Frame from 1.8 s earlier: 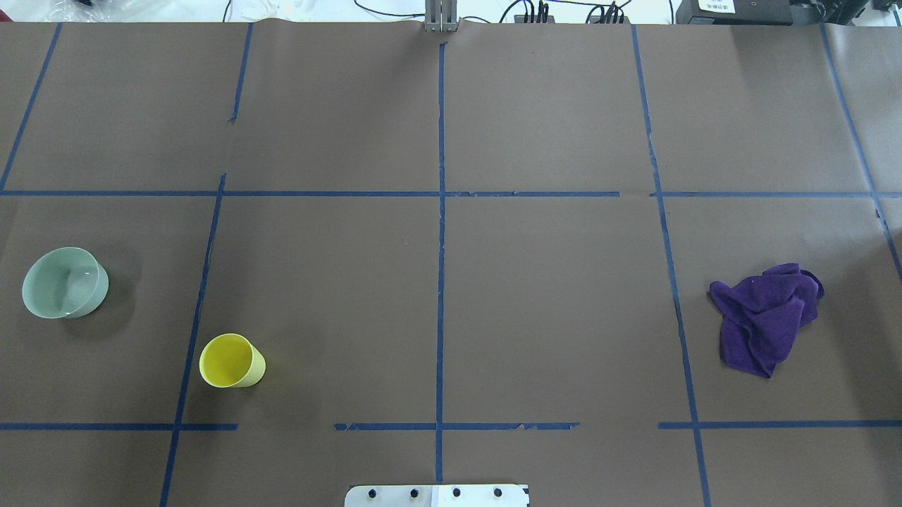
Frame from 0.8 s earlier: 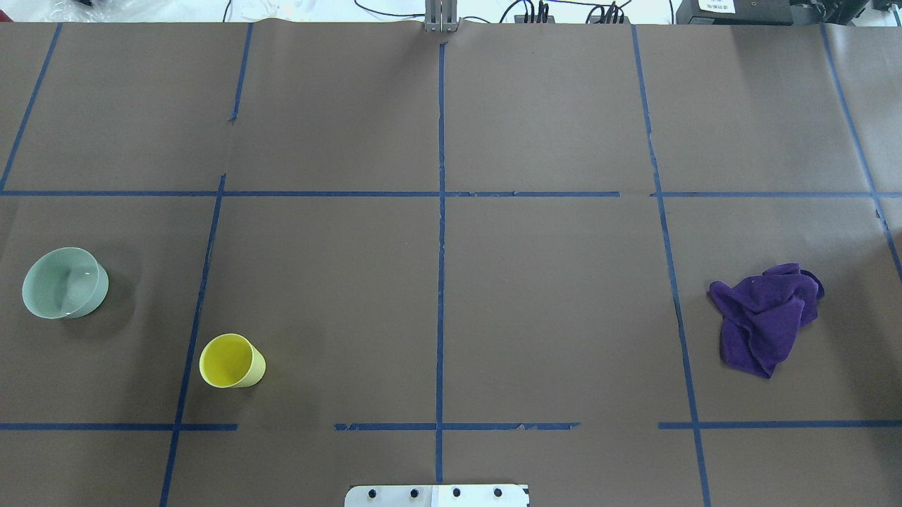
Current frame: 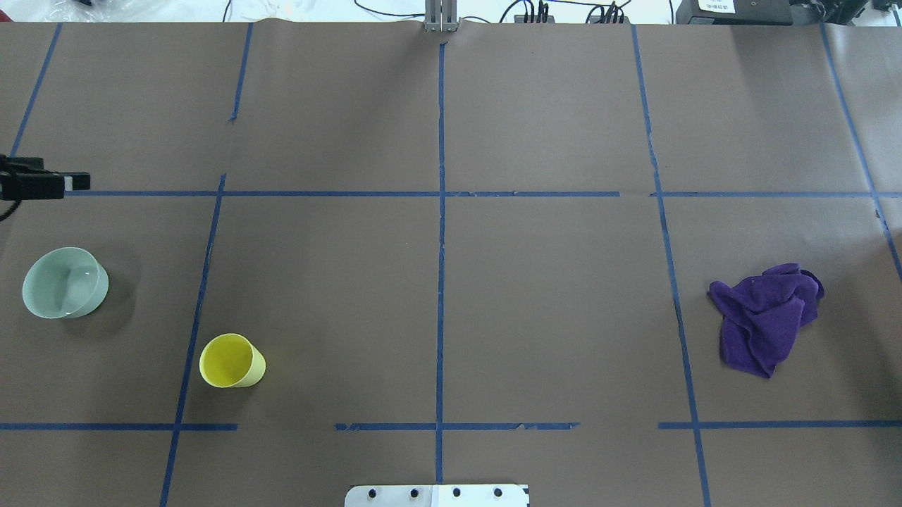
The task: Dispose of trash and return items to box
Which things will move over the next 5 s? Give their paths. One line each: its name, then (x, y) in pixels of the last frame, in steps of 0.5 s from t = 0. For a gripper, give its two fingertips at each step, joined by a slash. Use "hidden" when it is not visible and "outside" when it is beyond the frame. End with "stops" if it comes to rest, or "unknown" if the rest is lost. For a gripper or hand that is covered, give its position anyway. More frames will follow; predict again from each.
yellow cup: (231, 361) (231, 361) (231, 360) (230, 351) (228, 342) (224, 331) (137, 278) (3, 224) hidden hidden hidden
left gripper: (89, 182)/(68, 182) (152, 244)/(133, 244) (206, 319)/(186, 320) (205, 323)/(190, 325) (205, 328)/(193, 330) (202, 329)/(193, 332) (176, 296)/(168, 299) outside outside outside outside

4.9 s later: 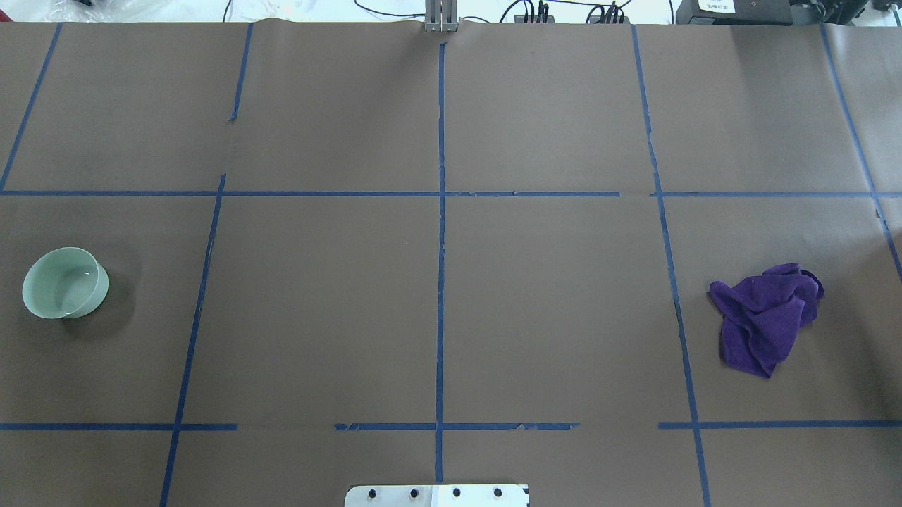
right gripper: outside outside (892, 187)/(897, 189) (844, 220)/(854, 223) (796, 253)/(812, 257) (764, 291)/(779, 297) (771, 300)/(779, 306) (793, 281)/(798, 288) outside outside outside

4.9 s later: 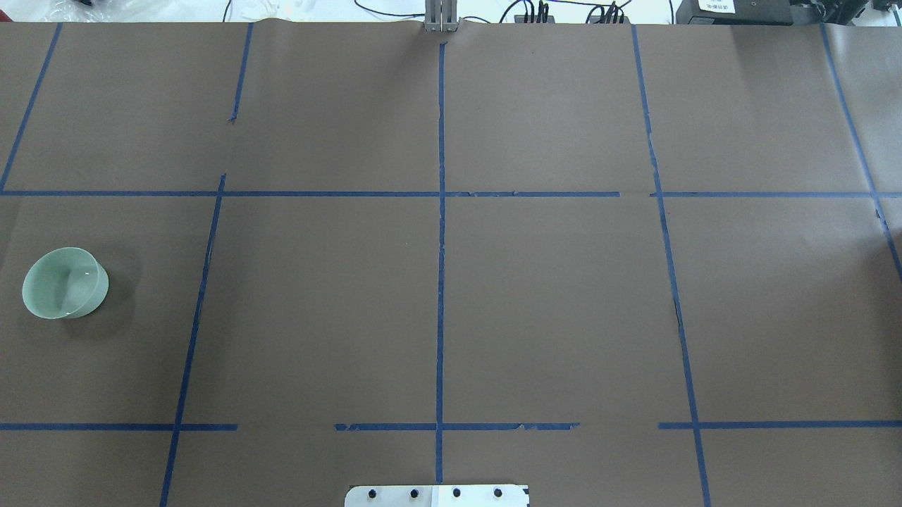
pale green bowl: (65, 283) (65, 283) (65, 283) (65, 283) (69, 283) (74, 287) (42, 281) (6, 270) hidden hidden hidden

